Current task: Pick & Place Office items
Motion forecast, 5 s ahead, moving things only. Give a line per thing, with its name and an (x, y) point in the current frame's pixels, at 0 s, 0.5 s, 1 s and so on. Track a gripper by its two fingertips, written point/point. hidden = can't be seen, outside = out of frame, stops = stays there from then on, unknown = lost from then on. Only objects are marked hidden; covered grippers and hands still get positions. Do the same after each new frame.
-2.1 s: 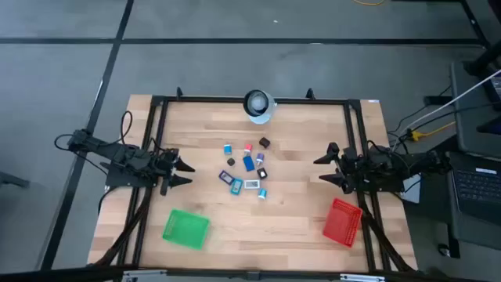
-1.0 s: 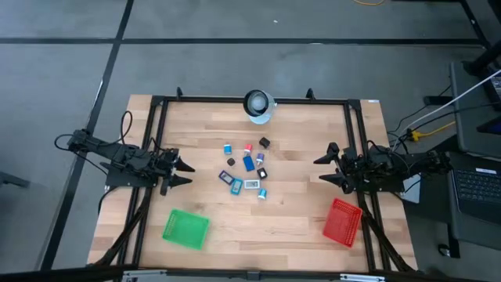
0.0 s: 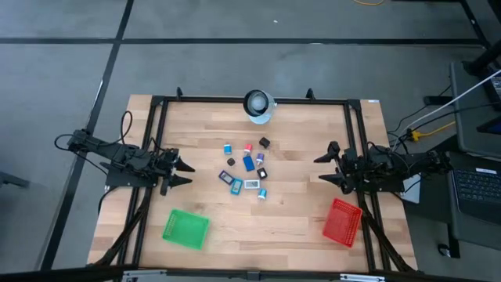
robot's left gripper: (195, 172)/(193, 181) (195, 172)/(193, 181) (195, 172)/(193, 181) (196, 158)/(196, 168) (196, 158)/(195, 167) (196, 155)/(195, 164) (174, 119)/(175, 126) (173, 118)/(170, 122) (177, 121)/(174, 126) (175, 120)/(172, 125) (171, 116)/(170, 122)
robot's right gripper: (318, 176)/(314, 161) (313, 164)/(317, 150) (313, 166)/(317, 152) (328, 181)/(333, 165) (339, 189)/(342, 173) (328, 131)/(329, 125) (305, 127)/(313, 117) (290, 112)/(298, 104) (286, 105)/(296, 99) (275, 103)/(286, 100) (267, 106)/(278, 105)

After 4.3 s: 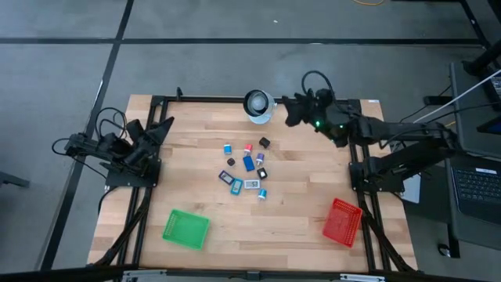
dark navy eraser: (226, 178) (226, 178) (226, 178) (226, 178) (226, 178) (226, 178) hidden hidden (225, 180) (210, 185) (195, 222)
robot's left gripper: (174, 118)/(172, 122) (172, 117)/(171, 123) (173, 118)/(172, 124) (197, 156)/(198, 166) (221, 172)/(218, 183) (235, 170)/(230, 181) (231, 175)/(226, 184) (229, 178)/(227, 185) (227, 182)/(226, 188) (217, 175)/(217, 183) (197, 220)/(198, 228)
robot's right gripper: (282, 99)/(293, 96) (270, 105)/(282, 101) (263, 102)/(271, 102) (283, 69)/(293, 64) (270, 86)/(277, 78) (267, 93)/(272, 84) (269, 93)/(273, 83) (269, 90)/(274, 80) (268, 92)/(272, 82) stops

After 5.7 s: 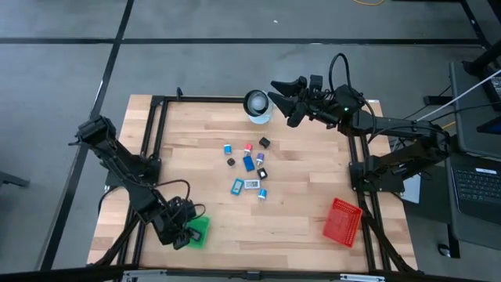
teal eraser: (236, 186) (236, 186) (236, 186) (236, 186) (236, 186) hidden hidden hidden hidden (193, 228) hidden
robot's left gripper: (191, 222)/(194, 235) (204, 177)/(212, 184) (223, 163)/(233, 170) (233, 177)/(245, 183) (231, 184)/(243, 190) (229, 186)/(240, 192) (230, 188)/(237, 192) (233, 178)/(239, 182) (199, 213)/(204, 220) (183, 233)/(188, 240) (184, 226)/(192, 237)
robot's right gripper: (268, 93)/(271, 83) (270, 90)/(272, 80) (271, 94)/(270, 82) (273, 101)/(269, 88) (274, 102)/(269, 89) (274, 102)/(269, 89) (273, 100)/(269, 88) (273, 98)/(270, 86) (273, 96)/(270, 84) (273, 92)/(271, 81) (273, 91)/(271, 81)

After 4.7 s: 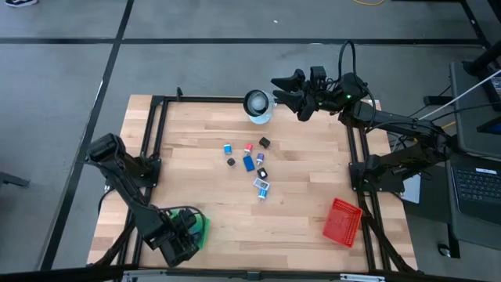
white eraser with barcode: (261, 184) (261, 184) (261, 184) (261, 184) (261, 184) (261, 184) (261, 184) (261, 184) (260, 182) (245, 160) (210, 205)
robot's left gripper: (184, 231)/(191, 240) (192, 205)/(199, 216) (220, 160)/(221, 173) (249, 159)/(245, 172) (256, 176)/(251, 187) (257, 177)/(252, 188) (261, 177)/(256, 188) (259, 179)/(256, 189) (256, 181)/(256, 187) (242, 164)/(242, 172) (199, 194)/(200, 202)

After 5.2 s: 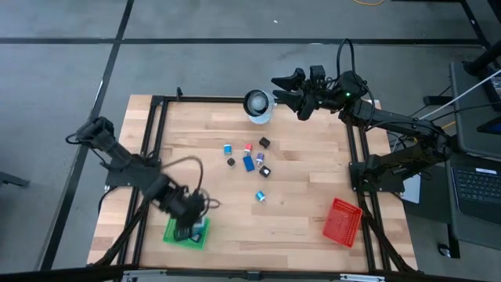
white eraser with barcode: (196, 222) (184, 224) stops
blue eraser: (249, 163) (249, 163) (249, 163) (249, 163) hidden hidden hidden hidden (243, 135) (228, 152) (210, 191)
robot's left gripper: (191, 217)/(192, 225) (183, 223)/(185, 230) (184, 223)/(188, 235) (213, 165)/(215, 179) (241, 145)/(236, 157) (252, 159)/(243, 168) (254, 165)/(247, 173) (257, 163)/(254, 169) (256, 136)/(255, 143) (229, 144)/(229, 153) (215, 192)/(217, 200)

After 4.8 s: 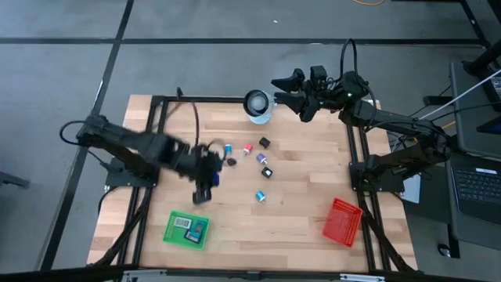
blue eraser: (214, 179) (204, 211) (197, 218) (191, 225) hidden (188, 224) stops
robot's left gripper: (215, 176)/(216, 184) (207, 207)/(210, 214) (191, 224)/(195, 230) (193, 225)/(197, 231) (198, 221)/(205, 228) (210, 180)/(217, 185) (198, 124)/(207, 129) (179, 114)/(188, 121) (183, 125)/(190, 132) stops
robot's right gripper: (274, 94)/(271, 82) (271, 97)/(269, 87) (270, 99)/(268, 89) (270, 99)/(268, 88) (270, 96)/(269, 86) (265, 114)/(269, 103) (266, 137)/(273, 126) (268, 161)/(278, 151) (267, 176)/(277, 168) (264, 179)/(274, 171) (265, 178)/(274, 171)

